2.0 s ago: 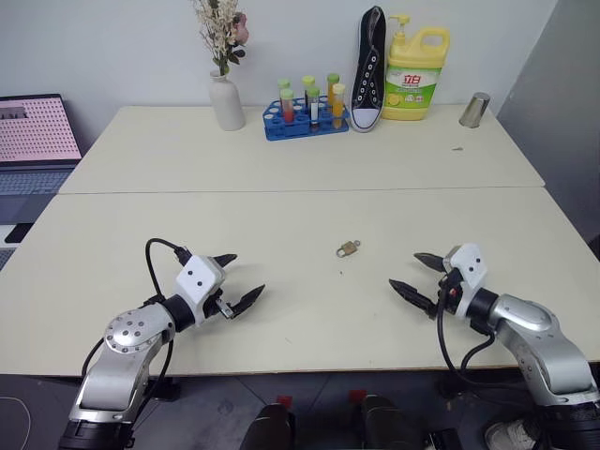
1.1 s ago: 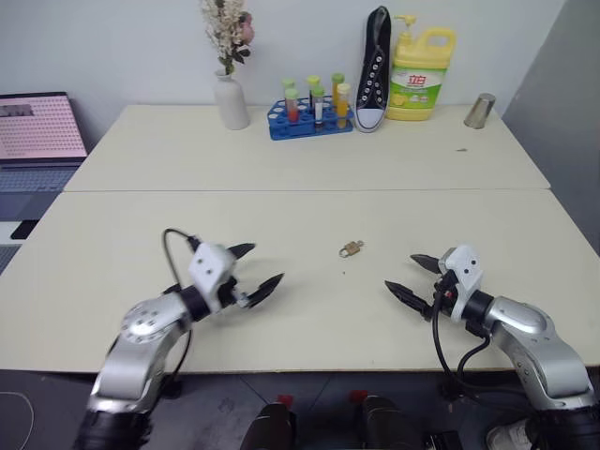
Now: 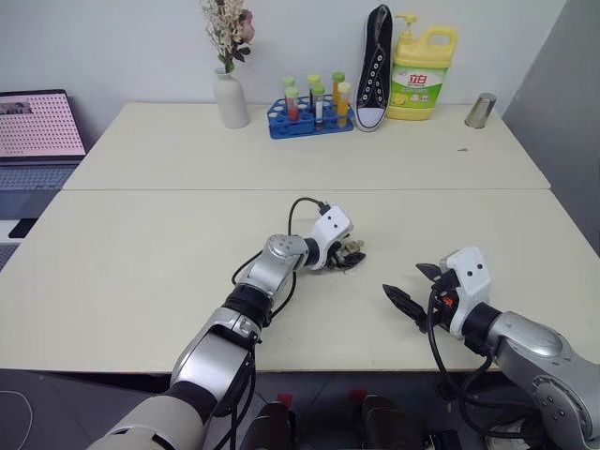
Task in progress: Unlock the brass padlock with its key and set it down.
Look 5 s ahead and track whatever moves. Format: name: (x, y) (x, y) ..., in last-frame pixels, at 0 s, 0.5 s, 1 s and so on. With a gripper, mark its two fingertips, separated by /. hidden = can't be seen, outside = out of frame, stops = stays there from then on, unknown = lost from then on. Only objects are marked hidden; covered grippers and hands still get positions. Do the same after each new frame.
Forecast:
brass padlock: (351, 249) (343, 249) (320, 269) (324, 275) (326, 277) (328, 280) stops
small metal key: (360, 244) (352, 247) (337, 267) (341, 273) (342, 275) (344, 278) stops
left gripper: (345, 240)/(366, 254) (345, 243)/(353, 253) (333, 260)/(334, 277) (337, 264)/(337, 280) (339, 267)/(339, 283) (341, 272)/(341, 287) stops
right gripper: (415, 264)/(382, 285) (414, 258)/(381, 277) (385, 252)/(361, 286) (349, 263)/(333, 295) (345, 268)/(335, 289) (344, 274)/(339, 282) (345, 270)/(340, 281) (344, 272)/(341, 284) (342, 277)/(340, 280) stops

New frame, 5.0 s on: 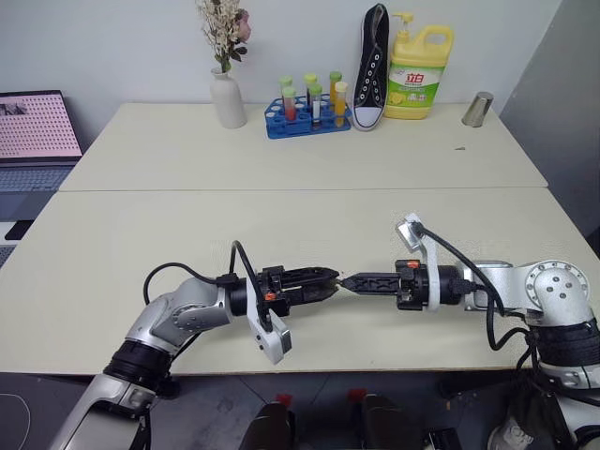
brass padlock: (325, 282) (325, 286) (325, 286) (324, 286) (325, 286) (334, 277) (333, 278) (332, 280) (329, 281) (321, 285) (313, 290)
left gripper: (339, 274)/(338, 289) (339, 278)/(337, 292) (338, 278)/(337, 293) (338, 278)/(337, 294) (326, 279)/(327, 309) (286, 259)/(292, 269) (301, 268)/(306, 276) (315, 277)/(319, 282) (322, 277)/(326, 284) (303, 277)/(310, 305) (284, 277)/(295, 325)
right gripper: (341, 281)/(340, 284) (357, 280)/(352, 300) (338, 277)/(335, 297) (324, 282)/(322, 291) (324, 282)/(322, 290) (337, 275)/(333, 282) (336, 276)/(332, 284) (335, 278)/(332, 287) (333, 279)/(330, 289) (325, 284)/(322, 293) (318, 289)/(315, 297)

